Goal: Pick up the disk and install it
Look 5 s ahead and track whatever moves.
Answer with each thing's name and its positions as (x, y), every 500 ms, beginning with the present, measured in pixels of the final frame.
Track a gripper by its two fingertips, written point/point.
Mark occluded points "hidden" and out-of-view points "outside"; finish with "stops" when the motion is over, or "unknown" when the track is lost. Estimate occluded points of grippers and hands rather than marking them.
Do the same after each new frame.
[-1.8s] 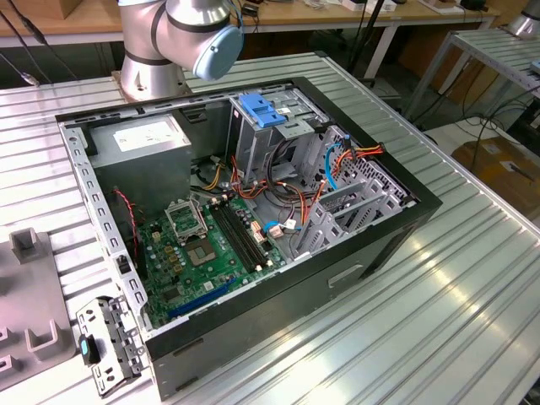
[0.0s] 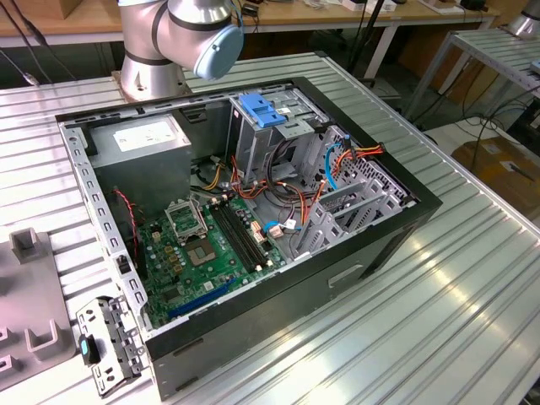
hard disk in blue caddy: hidden hidden hidden hidden hidden hidden hidden hidden (3, 128) (5, 121) (7, 113)

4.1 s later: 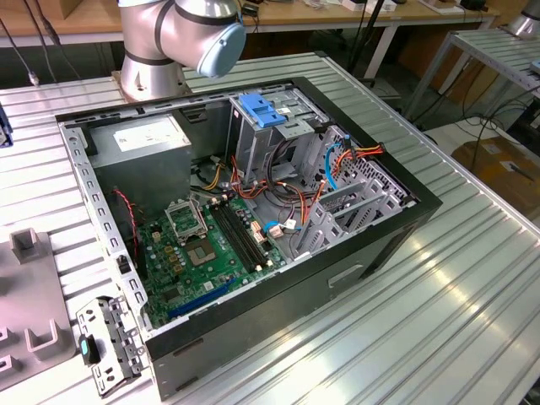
hard disk in blue caddy: (3, 128) (5, 119) (7, 113) (8, 110) (8, 107) (9, 104) (11, 89) (14, 81) (18, 76) (23, 75) (29, 76)

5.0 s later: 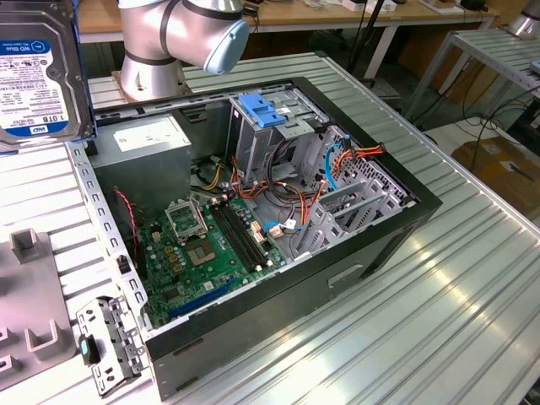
hard disk in blue caddy: (29, 76) (35, 80) (45, 82) (63, 81) (87, 80) (115, 78) (144, 75) (161, 74) (171, 73) stops
gripper: outside outside outside (20, 54)/(24, 69) (55, 52)/(60, 67) (85, 50)/(92, 64) (118, 47)/(125, 61) (139, 46)/(148, 59) stops

